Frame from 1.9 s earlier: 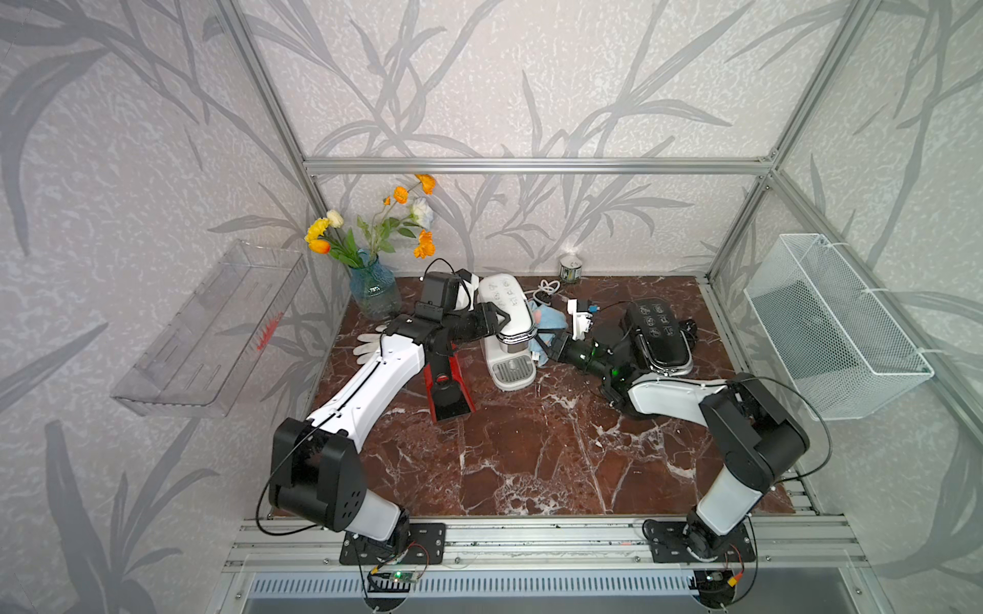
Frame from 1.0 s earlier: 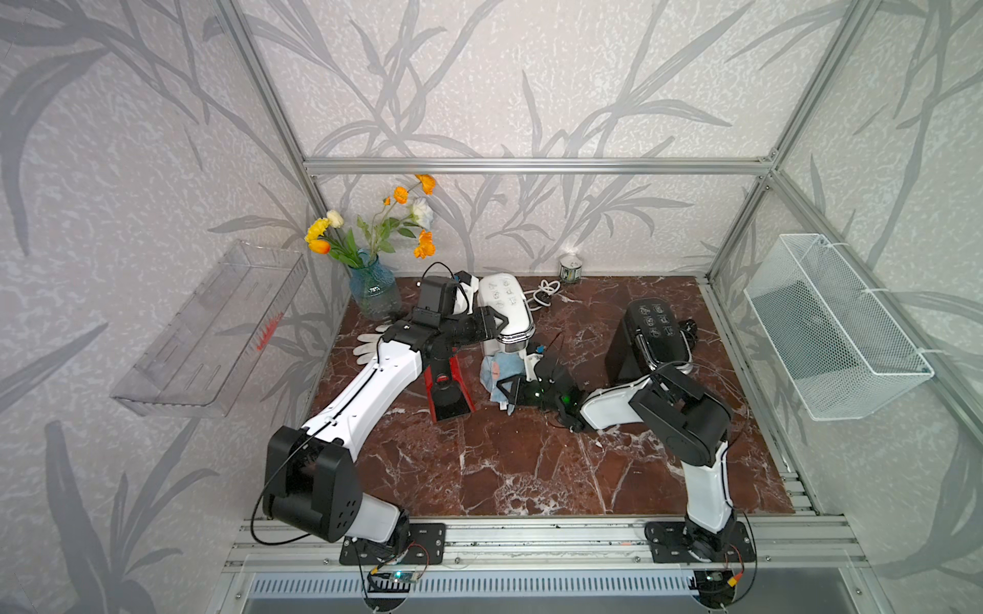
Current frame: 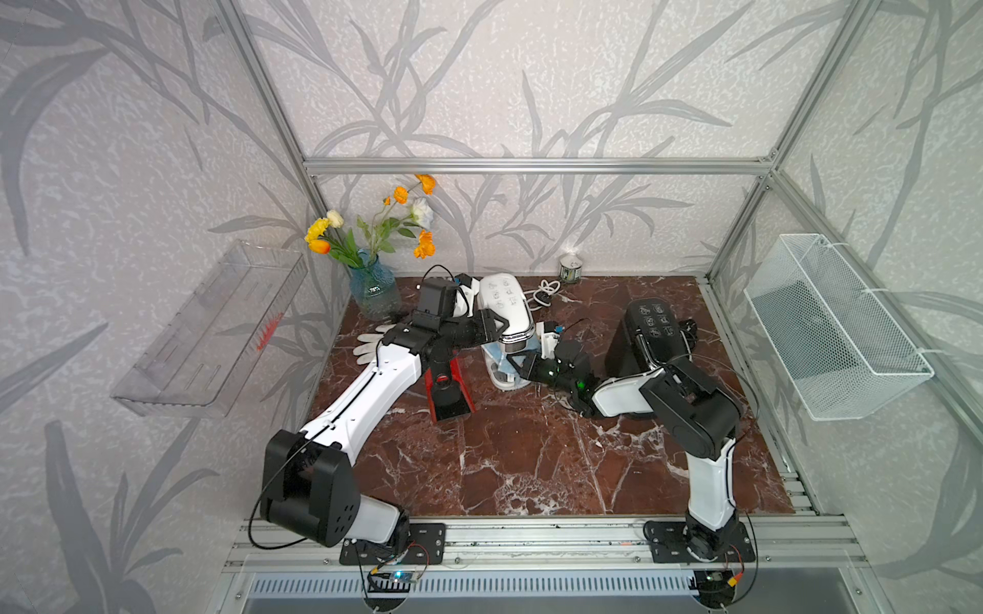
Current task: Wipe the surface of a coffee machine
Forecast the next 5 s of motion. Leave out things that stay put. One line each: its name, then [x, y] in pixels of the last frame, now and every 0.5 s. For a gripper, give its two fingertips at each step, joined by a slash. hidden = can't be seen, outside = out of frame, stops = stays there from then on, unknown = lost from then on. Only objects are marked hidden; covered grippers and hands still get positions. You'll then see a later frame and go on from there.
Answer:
light blue cloth: [515, 358] [502, 362] [503, 362] [503, 362] [511, 352] [530, 326] [548, 301] [544, 285] [540, 297] [532, 319] [524, 328]
robot's left gripper: [495, 328]/[509, 325] [496, 328]/[509, 325] [499, 332]/[512, 328] [500, 332]/[513, 328] [499, 331]/[512, 328] [500, 331]/[513, 327] [497, 331]/[515, 326] [485, 328]/[508, 322] [501, 307]/[519, 298] [519, 311]/[534, 299] [532, 316]/[542, 309]
robot's right gripper: [508, 356]/[510, 356] [501, 357]/[502, 357] [525, 341]/[526, 341] [502, 347]/[504, 347] [507, 350]/[509, 351] [522, 338]/[524, 339] [537, 308]/[539, 309] [546, 288]/[548, 288] [535, 311]/[537, 309] [520, 332]/[521, 329] [512, 335]/[513, 332]

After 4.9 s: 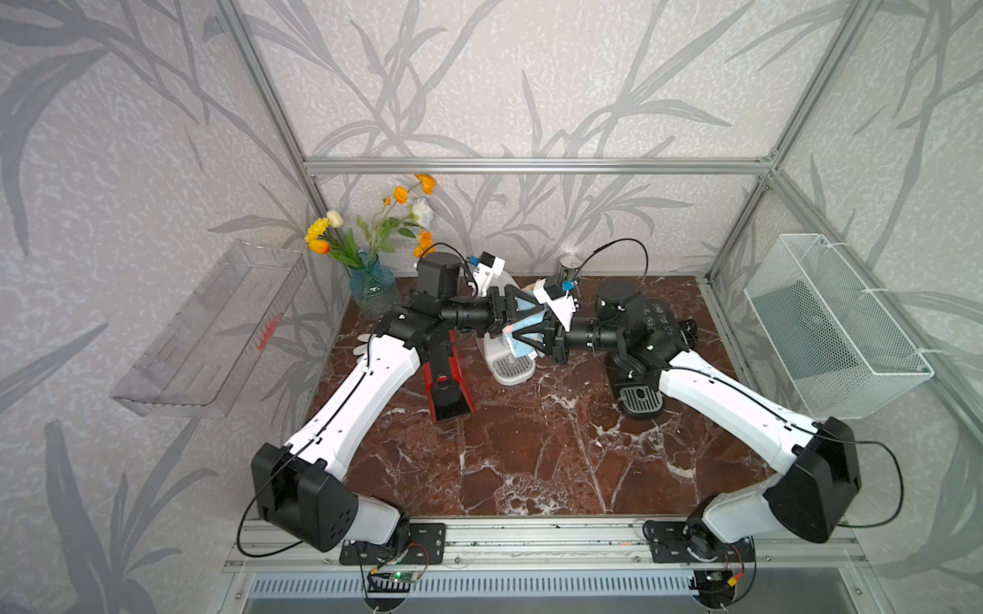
light blue cloth: [525, 328] [518, 327] [482, 323] [456, 319] [466, 317] [475, 328] [484, 340] [487, 345] [488, 344] [488, 343] [490, 352]
white coffee machine: [504, 327] [504, 327] [504, 327] [504, 327] [504, 327] [511, 328] [519, 329] stops
robot's left gripper: [529, 317]/[543, 307] [527, 311]/[530, 308] [474, 297]/[479, 294] [457, 300]/[463, 298] [467, 297]/[472, 295] [478, 314]/[484, 311] [490, 321]/[495, 319] [495, 328]/[499, 325] [492, 297]/[496, 293] [492, 319]/[496, 316] [493, 336]/[498, 334]
robot's right gripper: [513, 334]/[514, 332] [511, 341]/[515, 332] [543, 326]/[557, 318] [526, 283]/[544, 283] [508, 272]/[521, 277] [521, 285]/[532, 293] [534, 288]/[545, 296] [543, 302]/[554, 310] stops

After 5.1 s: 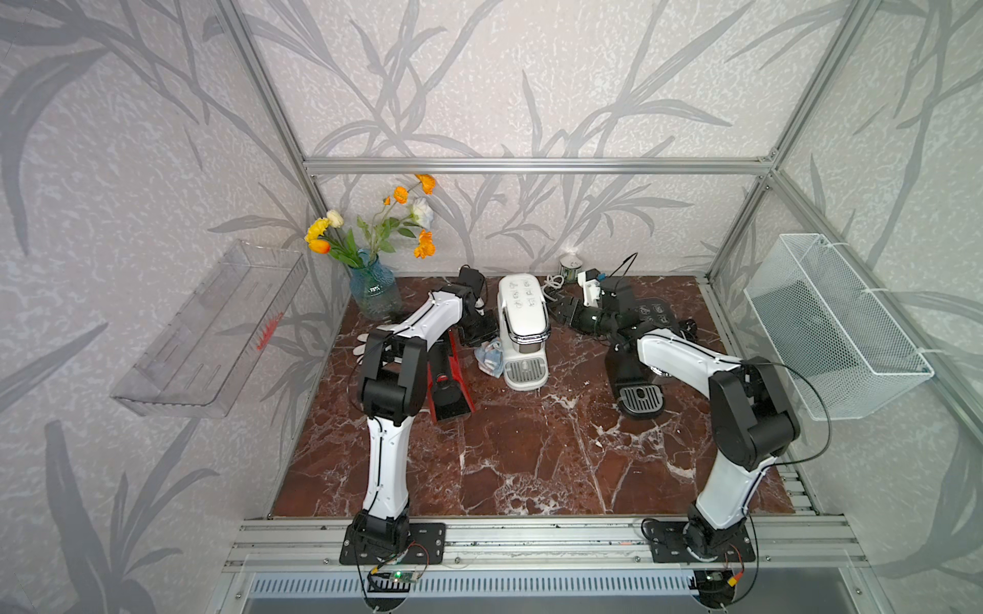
light blue cloth: [490, 355] [492, 346] [493, 338] [495, 330] [497, 324] [499, 318] [501, 313] [501, 310] [502, 308] [502, 311] [500, 341]
robot's left gripper: [494, 341]/[499, 339] [496, 328]/[501, 326] [497, 300]/[501, 299] [500, 321]/[505, 319] [501, 333]/[506, 332] [504, 304]/[508, 303] [506, 299]/[510, 298] [505, 336]/[510, 334] [507, 296]/[512, 295] [507, 299]/[511, 298] [506, 341]/[510, 339]

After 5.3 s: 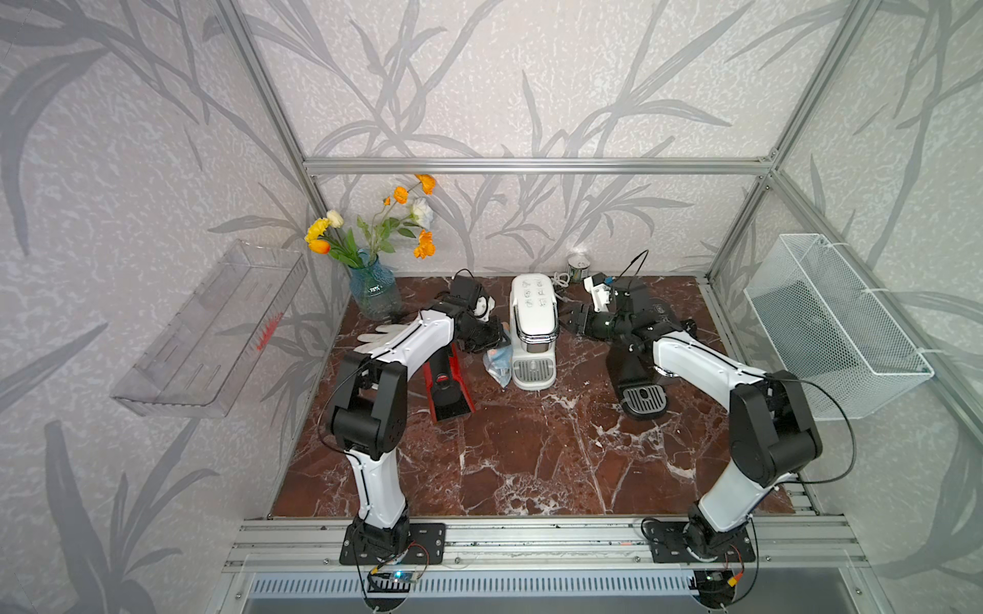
light blue cloth: [499, 359] [453, 324] [425, 370] [426, 381] [427, 393] [428, 389] [438, 335] [456, 322] stops
robot's left gripper: [506, 343]/[511, 342] [459, 306]/[466, 305] [423, 353]/[430, 351] [419, 351]/[425, 348] [427, 389]/[432, 386] [425, 370]/[431, 367] [434, 314]/[439, 312] [462, 306]/[464, 304] [467, 301]/[469, 299] [468, 302]/[470, 300] [459, 313]/[468, 306]
robot's right gripper: [553, 317]/[564, 322] [556, 320]/[568, 323] [557, 321]/[570, 323] [558, 318]/[571, 320] [560, 312]/[573, 313] [564, 305]/[576, 305] [542, 311]/[554, 308] [491, 317]/[498, 314] [463, 325]/[468, 322] stops

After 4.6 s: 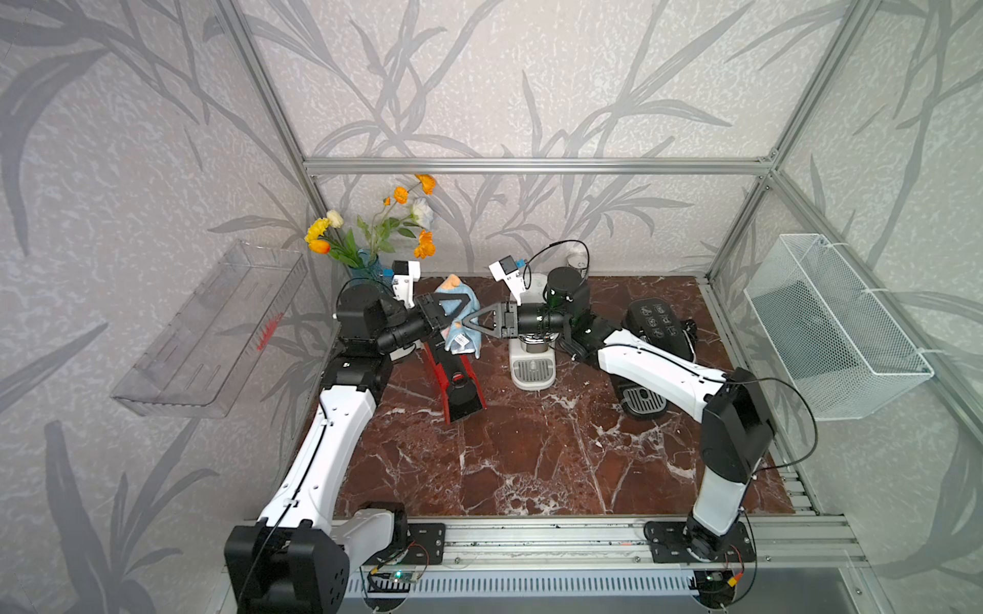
light blue cloth: [458, 318] [461, 324] [459, 329] [458, 331] [464, 331] [476, 350] [477, 354] [473, 354] [470, 353] [430, 321] [442, 310]
robot's left gripper: [467, 301]/[469, 299] [454, 316]/[465, 307] [421, 323]/[434, 310] [428, 356]/[440, 340] [426, 350]/[437, 335] stops
robot's right gripper: [462, 322]/[464, 322] [466, 326]/[467, 326] [480, 308]/[482, 307] [463, 335]/[465, 334] [461, 335]/[463, 333] [467, 354]/[470, 353] [477, 379]/[479, 377] [480, 390]/[482, 389] [467, 362]/[469, 360] [430, 332]/[433, 330] [446, 324]/[448, 323]

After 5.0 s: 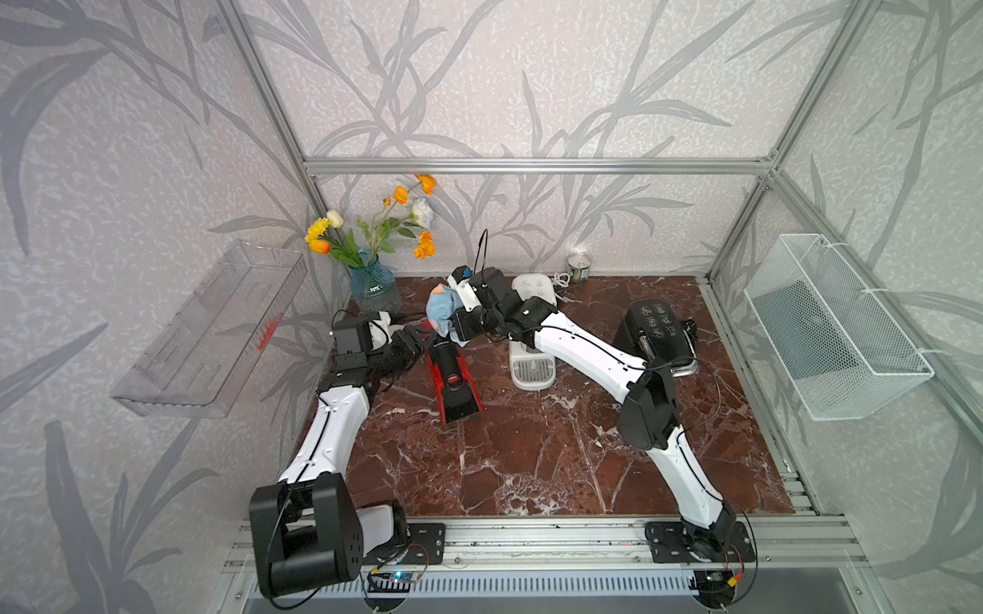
light blue cloth: [442, 310] [464, 343] [483, 375] [479, 384] [477, 384] [508, 391] [532, 422] [512, 420] [488, 403] [482, 386] [471, 401]
robot's left gripper: [425, 348]/[437, 333] [425, 348]/[437, 333] [425, 348]/[437, 333] [425, 348]/[437, 333] [426, 350]/[438, 335] [420, 349]/[435, 333] [404, 343]/[423, 327] [400, 366]/[421, 350] [407, 375]/[425, 357] stops
robot's right gripper: [446, 324]/[448, 323] [450, 326]/[452, 325] [474, 381]/[476, 381] [481, 402]/[484, 401] [475, 387]/[477, 386] [516, 401]/[518, 399] [539, 428]/[541, 426] [516, 426]/[518, 424] [484, 404]/[485, 403] [476, 387]/[478, 385] [484, 445]/[485, 444]

